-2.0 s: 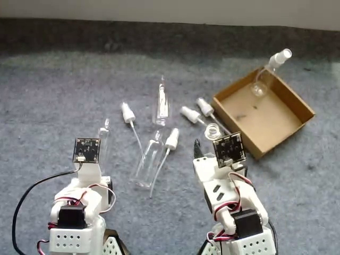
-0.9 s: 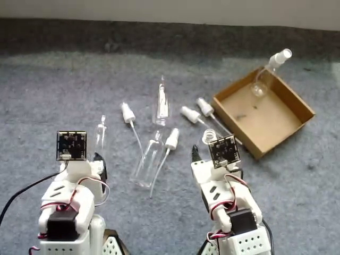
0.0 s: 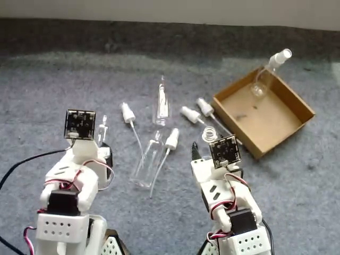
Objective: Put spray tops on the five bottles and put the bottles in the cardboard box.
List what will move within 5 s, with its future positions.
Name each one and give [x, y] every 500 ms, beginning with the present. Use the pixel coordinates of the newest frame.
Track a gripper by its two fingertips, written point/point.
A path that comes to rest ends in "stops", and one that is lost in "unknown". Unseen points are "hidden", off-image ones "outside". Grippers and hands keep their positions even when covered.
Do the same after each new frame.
clear plastic bottle: [209, 149] [209, 149] [209, 149] [209, 149] [209, 149] [209, 149] [209, 149] [209, 149] [209, 142] [200, 142] [187, 148]
white spray top with tube: [133, 126] [133, 126] [133, 126] [133, 127] [135, 127] [136, 127] [138, 127] [131, 120] [133, 122] [134, 125] [127, 119]
left gripper: [93, 141]/[104, 142] [113, 114]/[125, 117] [122, 104]/[142, 110] [124, 113]/[147, 115] [125, 116]/[147, 119] [128, 115]/[146, 118] [132, 115]/[145, 117] [125, 108]/[138, 110] [130, 103]/[144, 106] [130, 104]/[144, 106] [118, 103]/[137, 102]
right gripper: [194, 141]/[220, 137] [194, 141]/[220, 137] [194, 141]/[220, 137] [194, 141]/[220, 137] [194, 141]/[220, 137] [194, 141]/[220, 137] [194, 141]/[220, 137] [194, 141]/[220, 137] [194, 135]/[221, 129] [184, 136]/[210, 126] [171, 145]/[196, 132]

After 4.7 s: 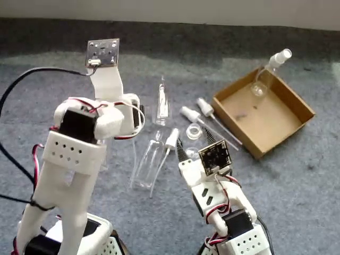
clear plastic bottle: [193, 143] [183, 151] [172, 159] stops
white spray top with tube: [133, 126] [122, 114] [112, 101] [114, 100] [134, 102] [145, 101] [149, 111] [150, 120] [151, 122] [148, 125] [132, 118]
left gripper: [127, 105]/[142, 106] [112, 101]/[133, 99] [96, 98]/[125, 92] [97, 95]/[126, 90] [120, 92]/[146, 89] [130, 91]/[157, 91] [132, 102]/[162, 103] [134, 110]/[163, 112] [133, 111]/[162, 113] [130, 113]/[157, 115] [114, 109]/[140, 105]
right gripper: [178, 138]/[203, 127] [167, 149]/[191, 135] [156, 159]/[178, 142] stops

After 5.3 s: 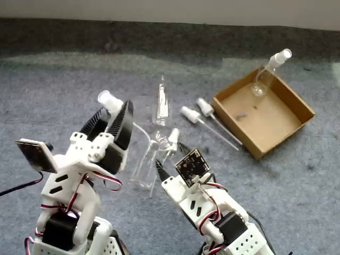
clear plastic bottle: [172, 157] [172, 157] [172, 157] [173, 150] [175, 143] [176, 139] stops
white spray top with tube: [122, 114] [97, 104] [121, 92] [135, 91] [150, 90] [159, 90] [146, 81] [140, 75] [143, 79] [147, 86] [149, 88]
left gripper: [105, 107]/[130, 100] [77, 102]/[100, 90] [104, 86]/[129, 77] [118, 84]/[145, 79] [133, 82]/[162, 80] [142, 81]/[172, 81] [126, 73]/[157, 70] [119, 68]/[150, 64] [123, 72]/[153, 68] [129, 77]/[159, 74] [131, 79]/[161, 76]
right gripper: [156, 159]/[178, 142] [156, 159]/[178, 142] [156, 159]/[178, 142] [157, 150]/[181, 133] [158, 140]/[183, 124] [159, 134]/[185, 119] stops

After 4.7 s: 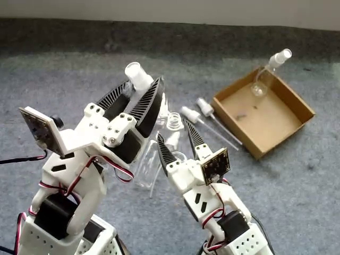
clear plastic bottle: [176, 139] [176, 139] [176, 139] [175, 139] [176, 140] [176, 143] [176, 146] [178, 147] [179, 148] [180, 152] [180, 155]
white spray top with tube: [149, 88] [149, 88] [156, 94] [165, 101] [173, 109] [175, 118] [174, 126] [176, 138] [176, 141] [176, 144] [178, 147]
left gripper: [131, 79]/[161, 76] [131, 79]/[161, 76] [139, 83]/[168, 83] [150, 88]/[177, 91] [164, 93]/[187, 99] [167, 101]/[188, 108] [169, 110]/[188, 118] [167, 122]/[188, 130] [165, 126]/[187, 134] [166, 128]/[187, 136] [168, 131]/[188, 139]
right gripper: [158, 133]/[184, 118] [158, 133]/[184, 118] [159, 133]/[184, 119] [159, 134]/[185, 120] [159, 135]/[185, 121] [160, 138]/[186, 124] [161, 141]/[187, 128] [161, 140]/[186, 127] [161, 141]/[186, 126] [163, 146]/[188, 130] [166, 150]/[189, 135]

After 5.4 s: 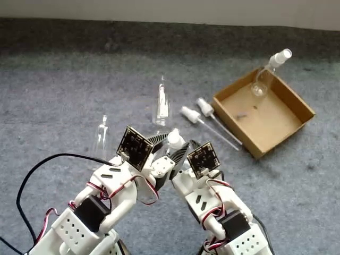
clear plastic bottle: [181, 158] [181, 159] [181, 159] [181, 158] [182, 156] [186, 152] [195, 149] [203, 146] [218, 144] [244, 135] [256, 124]
white spray top with tube: [179, 149] [180, 151] [181, 152] [182, 150] [182, 146] [187, 141] [198, 139] [206, 137] [221, 134] [248, 125] [260, 114]
left gripper: [170, 133]/[189, 142] [173, 137]/[190, 146] [175, 140]/[191, 150] [175, 139]/[192, 151] [171, 134]/[194, 154] [159, 133]/[175, 143] [147, 141]/[159, 149] [115, 146]/[126, 148] [98, 159]/[107, 161] [99, 167]/[107, 169] [102, 170]/[109, 171]
right gripper: [167, 154]/[191, 140] [167, 154]/[191, 141] [167, 155]/[190, 141] [167, 154]/[190, 140] [166, 151]/[190, 138] [171, 146]/[196, 134] [181, 141]/[207, 132] [190, 138]/[216, 132] [204, 134]/[233, 128] [230, 122]/[263, 117] [241, 112]/[275, 109]

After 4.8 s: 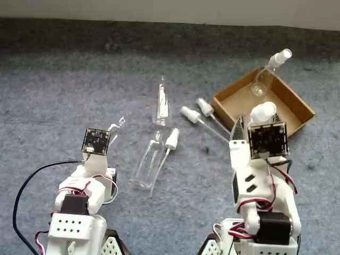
clear plastic bottle: [256, 127] [256, 118] [257, 109] [257, 100] [258, 95] [256, 90] [251, 86] [247, 83] [246, 82] stops
white spray top with tube: [259, 117] [260, 108] [262, 98] [263, 90] [263, 85] [260, 80] [255, 75] [250, 71] [249, 70] [247, 68] [246, 68]
left gripper: [102, 171]/[109, 172] [101, 168]/[108, 170] [100, 166]/[107, 168] [100, 164]/[108, 166] [105, 163]/[113, 165] stops
right gripper: [241, 115]/[275, 112] [241, 107]/[274, 105] [242, 99]/[273, 98] [243, 91]/[273, 91] [245, 86]/[273, 86] [244, 81]/[270, 81] [240, 75]/[265, 76] [236, 71]/[261, 72] [235, 71]/[259, 71] stops

